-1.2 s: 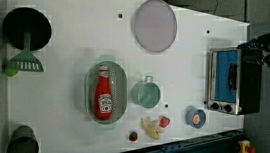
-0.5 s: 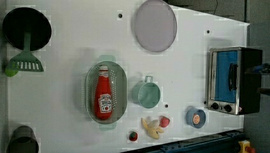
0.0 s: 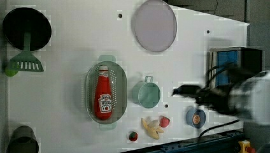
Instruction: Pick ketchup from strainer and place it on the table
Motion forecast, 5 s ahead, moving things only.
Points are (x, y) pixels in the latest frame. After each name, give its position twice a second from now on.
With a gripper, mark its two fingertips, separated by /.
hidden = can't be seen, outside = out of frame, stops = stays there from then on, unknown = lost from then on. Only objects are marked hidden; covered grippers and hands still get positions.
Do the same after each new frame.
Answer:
red ketchup bottle: (103, 95) (103, 95) (103, 95) (103, 95) (103, 94) (104, 92) (109, 89) (121, 87) (142, 76) (178, 56) (193, 53)
black robot gripper: (172, 93)/(186, 95) (132, 113)/(139, 118) (110, 117)/(116, 120) (103, 111)/(110, 114) (98, 107)/(106, 108) (95, 103)/(103, 104) (100, 100)/(107, 101) (109, 99)/(115, 100) (128, 87)/(135, 89) (164, 65)/(171, 68) (180, 60)/(186, 63)

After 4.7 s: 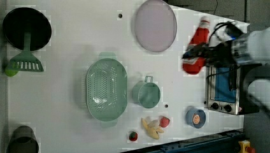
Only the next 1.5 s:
red ketchup bottle: (197, 48) (190, 57) (184, 66) (180, 71)
black robot gripper: (183, 55)/(189, 58) (178, 63)/(184, 66) (174, 71)/(179, 74) (172, 75)/(176, 78)

